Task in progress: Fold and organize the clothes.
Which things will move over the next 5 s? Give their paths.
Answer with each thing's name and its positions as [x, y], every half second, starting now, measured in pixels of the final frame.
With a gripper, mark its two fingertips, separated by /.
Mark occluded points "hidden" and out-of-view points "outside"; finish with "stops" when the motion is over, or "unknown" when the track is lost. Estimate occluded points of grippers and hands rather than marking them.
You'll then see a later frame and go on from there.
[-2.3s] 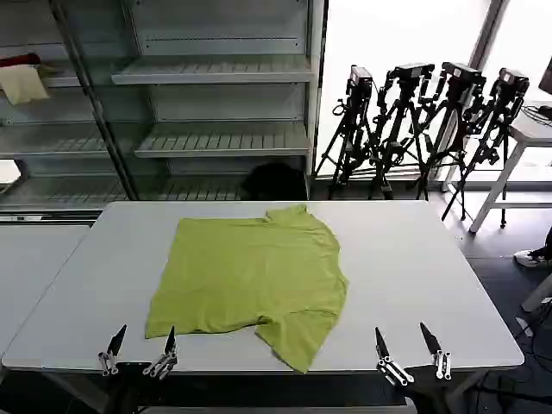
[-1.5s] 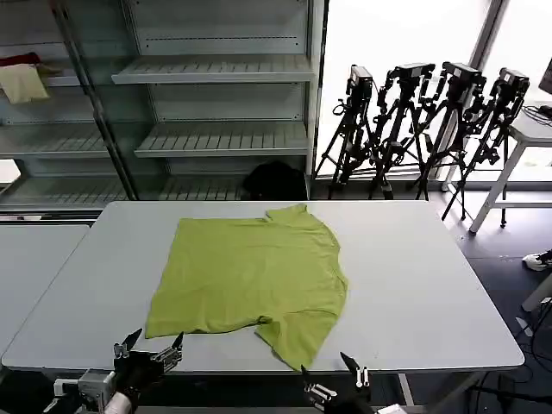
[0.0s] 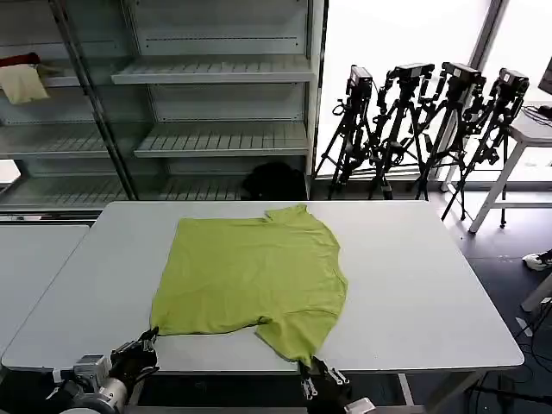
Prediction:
green T-shirt: [254, 279] [254, 278] [255, 276] [255, 271] [253, 265] [252, 258] stops
robot's left gripper: [155, 328]/[156, 328] [154, 326]/[154, 326] [156, 304]/[156, 304] [158, 288]/[158, 288] [154, 269]/[154, 269] [150, 266]/[150, 266] [158, 263]/[158, 263] [165, 260]/[165, 260] [151, 261]/[181, 261] [150, 268]/[180, 269] [150, 274]/[180, 273]
robot's right gripper: [305, 358]/[312, 355] [310, 350]/[310, 350] [318, 331]/[318, 331] [323, 300]/[323, 300] [319, 275]/[319, 275] [322, 261]/[322, 261] [322, 253]/[322, 253] [322, 249]/[322, 249] [313, 262]/[339, 253] [320, 274]/[347, 266] [319, 285]/[345, 279]

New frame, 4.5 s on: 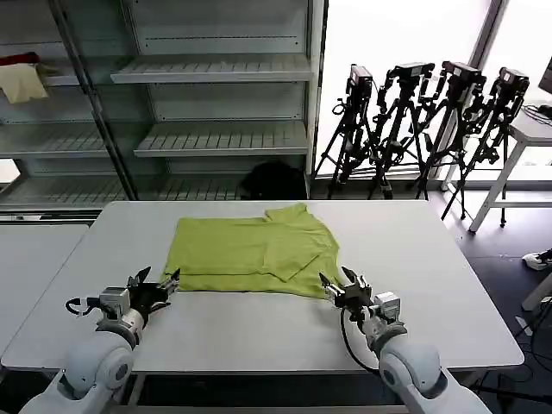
green T-shirt: [254, 255] [254, 255] [254, 255] [254, 255] [254, 256] [256, 268] [255, 289] [254, 301] [254, 307] stops
robot's left gripper: [150, 268]/[180, 269] [150, 274]/[180, 273] [159, 279]/[170, 278] [166, 283]/[166, 283] [166, 280]/[166, 280] [160, 289]/[160, 289] [153, 319]/[153, 319] [124, 342]/[162, 340] [116, 339]/[158, 338] [141, 274]/[178, 276] [150, 247]/[181, 249]
robot's right gripper: [320, 274]/[347, 266] [319, 285]/[345, 279] [316, 287]/[333, 283] [325, 288]/[325, 288] [329, 285]/[329, 285] [338, 291]/[338, 291] [343, 319]/[343, 319] [331, 344]/[360, 332] [341, 348]/[372, 335] [350, 276]/[379, 266] [307, 221]/[332, 215]

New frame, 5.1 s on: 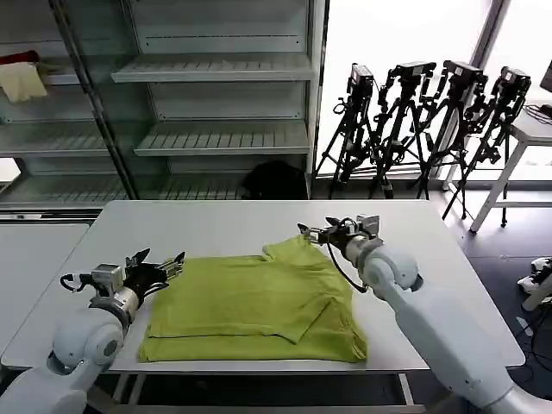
green T-shirt: [254, 307] [254, 307] [253, 306] [253, 305] [253, 305] [253, 305] [253, 306] [254, 307] [254, 312] [254, 317] [254, 321]
robot's left gripper: [152, 248]/[181, 250] [157, 252]/[184, 254] [165, 258]/[179, 258] [174, 262]/[174, 262] [175, 261]/[175, 261] [170, 251]/[170, 251] [169, 252]/[169, 252] [167, 265]/[167, 265] [160, 279]/[160, 279] [164, 294]/[164, 294] [158, 299]/[159, 299]
robot's right gripper: [300, 222]/[324, 216] [293, 230]/[316, 224] [293, 238]/[314, 231] [303, 241]/[303, 241] [302, 233]/[302, 233] [303, 230]/[303, 230] [310, 239]/[310, 239] [325, 251]/[325, 251] [326, 272]/[326, 272] [328, 285]/[328, 285] [328, 292]/[328, 292]

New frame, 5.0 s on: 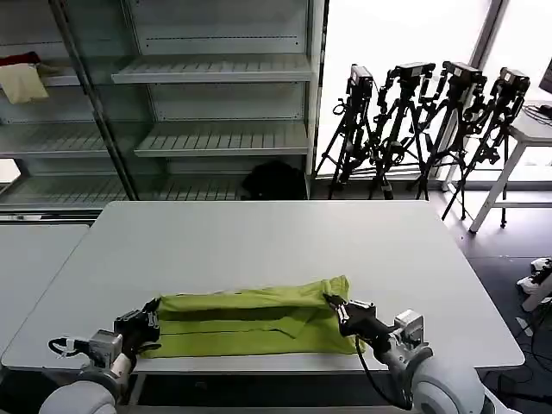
green T-shirt: [254, 321] [254, 321] [254, 322] [254, 322] [254, 322] [255, 322] [256, 322] [258, 322] [241, 318] [193, 312] [145, 306]
robot's left gripper: [158, 298]/[158, 298] [162, 308]/[163, 308] [144, 301]/[177, 308] [135, 301]/[169, 308] [133, 298]/[168, 299] [138, 308]/[170, 302] [147, 317]/[170, 311] [165, 318]/[166, 317] [163, 308]/[163, 308] [103, 284]/[103, 284] [61, 265]/[61, 265]
robot's right gripper: [327, 291]/[327, 291] [329, 300]/[329, 300] [321, 312]/[348, 302] [340, 301]/[370, 296] [364, 285]/[396, 282] [399, 280]/[432, 278] [415, 279]/[449, 278] [419, 277]/[453, 275] [418, 274]/[452, 272] [414, 272]/[448, 270] [414, 270]/[448, 268]

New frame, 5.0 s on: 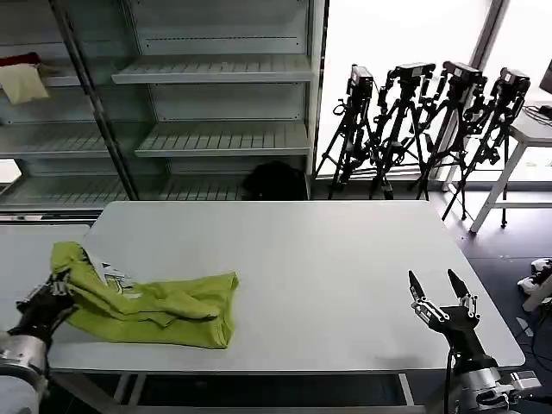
green T-shirt: [145, 306] [185, 306] [185, 310] [185, 311] [187, 311] [190, 311] [193, 311] [192, 310] [190, 310] [144, 287] [95, 256]
robot's left gripper: [61, 265]/[61, 265] [163, 269]/[164, 269] [213, 281]/[214, 281] [202, 284]/[233, 292] [196, 276]/[228, 285] [153, 279]/[186, 282] [136, 296]/[167, 293] [153, 300]/[154, 300] [162, 300]/[162, 300] [127, 278]/[127, 278] [81, 225]/[81, 225]
robot's right gripper: [414, 270]/[448, 268] [411, 269]/[445, 267] [409, 269]/[443, 268] [408, 269]/[441, 267] [405, 269]/[439, 267] [406, 270]/[440, 268] [406, 270]/[439, 268] [406, 270]/[440, 268] [406, 270]/[440, 268] [403, 267]/[436, 265] [402, 267]/[435, 265]

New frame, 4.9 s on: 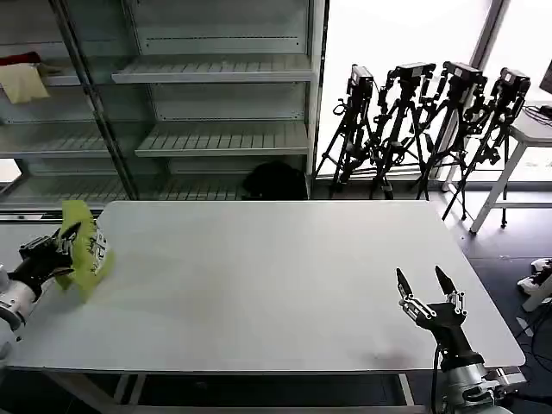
green T-shirt: [83, 251] [145, 278] [182, 270] [216, 271] [228, 277] [228, 277] [228, 277] [228, 276] [230, 276] [239, 275] [271, 273]
robot's left gripper: [71, 225]/[71, 225] [172, 269]/[173, 270] [210, 255]/[212, 256] [212, 228]/[243, 242] [188, 214]/[222, 227] [166, 242]/[203, 252] [159, 254]/[196, 262] [156, 257]/[193, 264] [158, 257]/[195, 264] [154, 257]/[191, 265] [161, 260]/[197, 267]
robot's right gripper: [402, 267]/[435, 265] [402, 268]/[436, 266] [392, 265]/[425, 263] [381, 263]/[414, 261] [347, 258]/[378, 254] [287, 261]/[314, 259] [273, 273]/[296, 273] [267, 274]/[283, 274] [270, 273]/[271, 273] [279, 268]/[279, 268] [312, 259]/[339, 257]

